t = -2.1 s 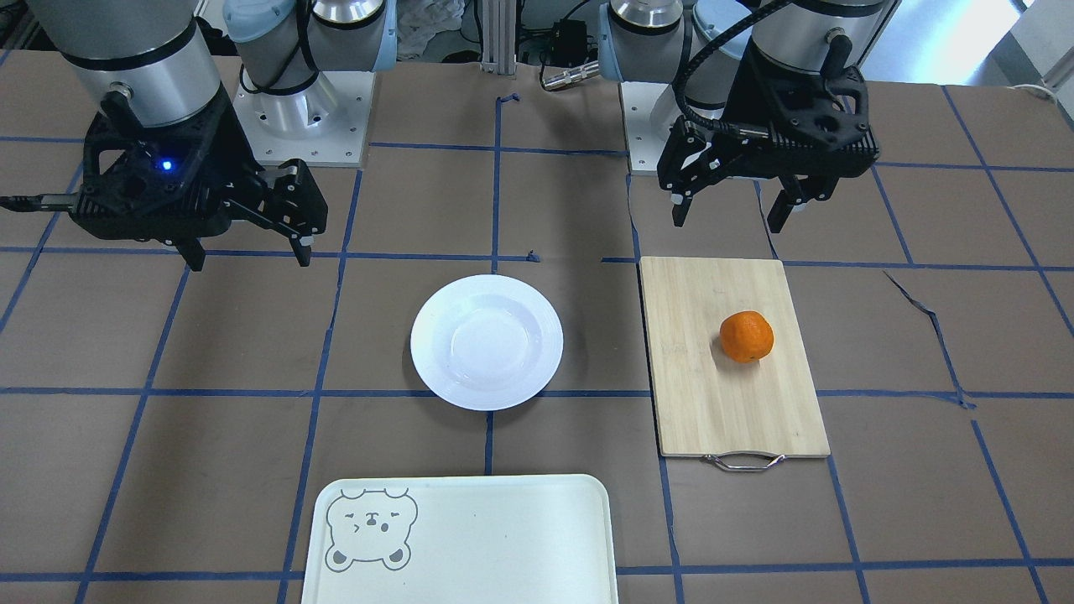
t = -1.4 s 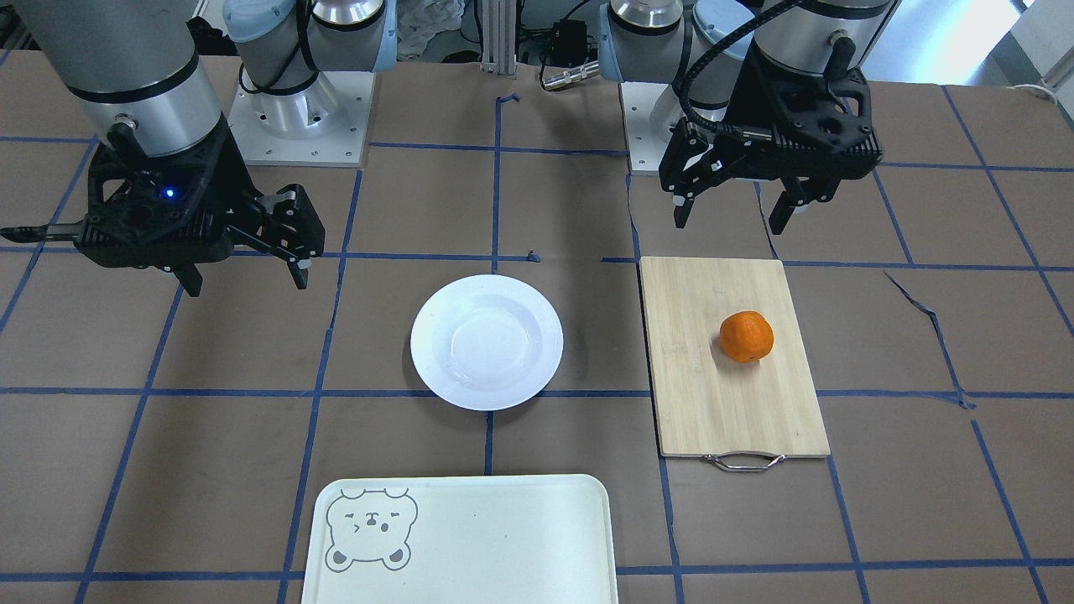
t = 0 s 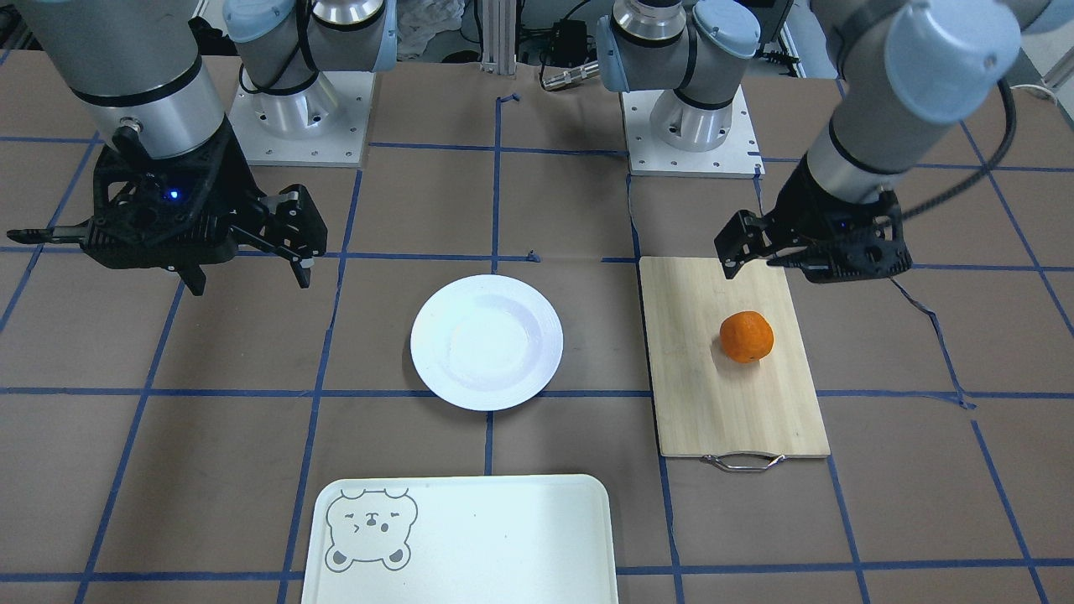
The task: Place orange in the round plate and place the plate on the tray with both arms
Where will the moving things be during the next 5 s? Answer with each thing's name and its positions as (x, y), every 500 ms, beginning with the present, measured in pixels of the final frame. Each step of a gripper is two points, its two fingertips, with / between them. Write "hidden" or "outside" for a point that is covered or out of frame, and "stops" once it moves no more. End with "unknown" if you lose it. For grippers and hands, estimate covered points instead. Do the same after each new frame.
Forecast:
orange: (747, 336) (747, 336) (747, 336) (687, 334) (607, 332) (548, 333) (514, 337) (481, 342) stops
robot's left gripper: (801, 262)/(733, 270) (790, 291)/(732, 302) (777, 327)/(724, 337) (766, 335)/(724, 343) (671, 323)/(629, 335) (541, 329)/(498, 341) (522, 331)/(471, 345) (588, 353)/(529, 368) (689, 329)/(619, 337) (715, 253)/(634, 257) (725, 208)/(644, 214)
robot's right gripper: (303, 282)/(206, 288) (304, 281)/(207, 288) (304, 280)/(207, 287) (304, 280)/(207, 287) (300, 282)/(203, 289) (285, 285)/(187, 289) (283, 284)/(185, 288) (312, 293)/(222, 306) (360, 344)/(292, 358) (409, 344)/(356, 359) (426, 343)/(377, 355)

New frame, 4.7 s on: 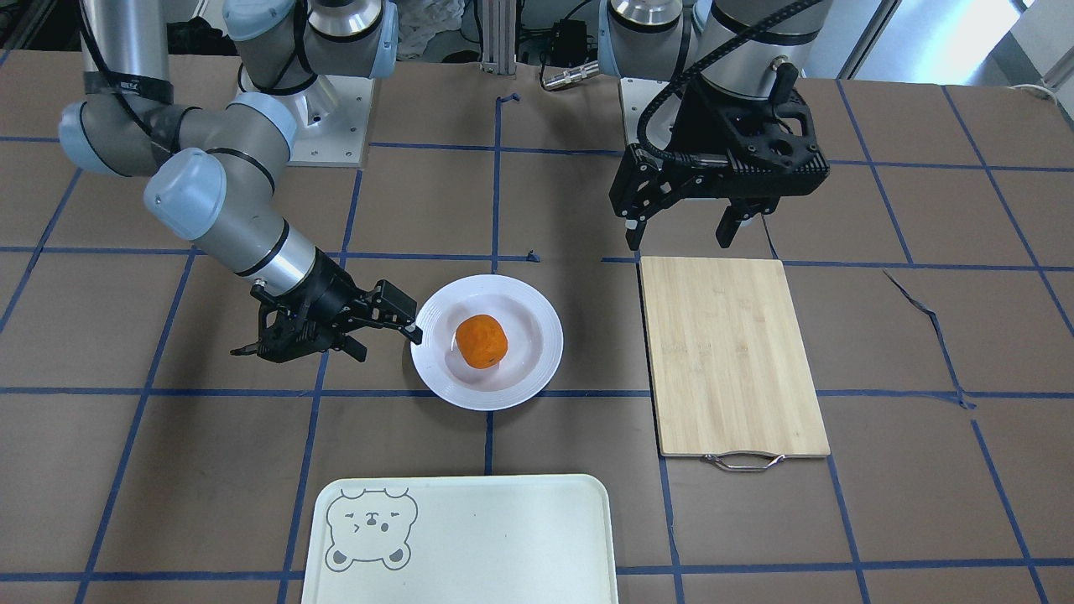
orange: (482, 341) (483, 340) (485, 339) (489, 344) (502, 374) (516, 405) (499, 468) (481, 529) (473, 565) (464, 600) (462, 602)
white round plate: (487, 342) (487, 342) (487, 342) (486, 346) (482, 369) (479, 392) (463, 451) (448, 506) (440, 534) (432, 562) (432, 566)
robot's left gripper: (719, 238)/(637, 244) (725, 199)/(644, 202) (735, 203)/(652, 197) (741, 232)/(657, 231) (739, 228)/(656, 230) stops
robot's right gripper: (418, 340)/(367, 356) (429, 347)/(382, 357) (442, 346)/(400, 348) (460, 341)/(421, 343) (452, 343)/(439, 344) (438, 379)/(433, 379) (411, 459)/(407, 458) (398, 511)/(394, 510) (381, 574)/(377, 573) (374, 591)/(370, 590) (368, 591)/(363, 590)

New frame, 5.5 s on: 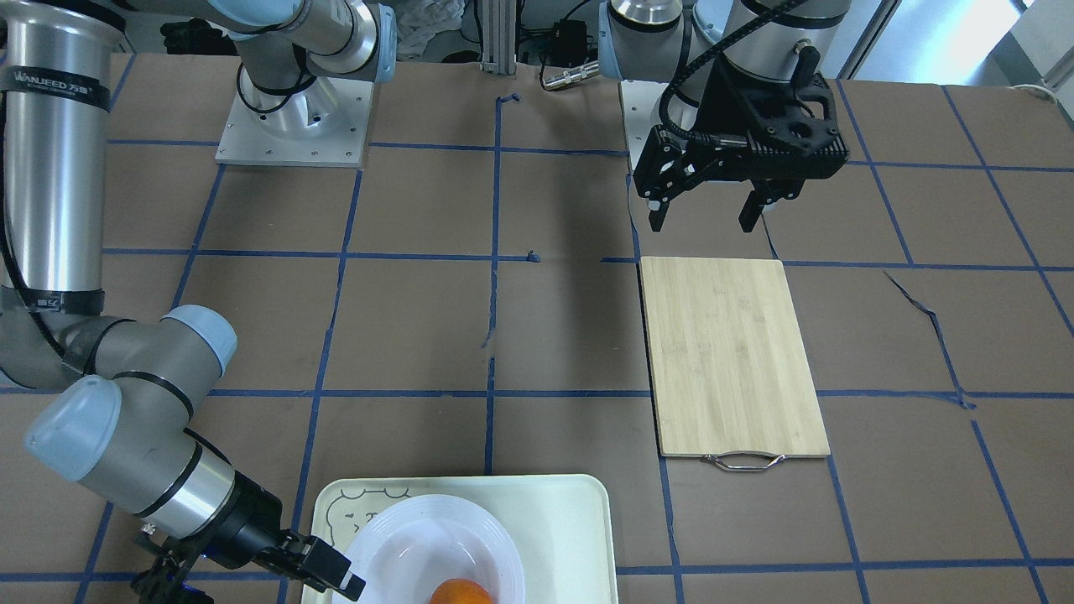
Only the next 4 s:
orange: (461, 602) (453, 602) (444, 602) (436, 602) stops
robot's right gripper: (357, 592)/(330, 586) (320, 591)/(264, 582) (272, 540)/(196, 525) (292, 407)/(197, 397) (305, 235)/(206, 228) (295, 237)/(197, 233) (304, 232)/(211, 228) stops

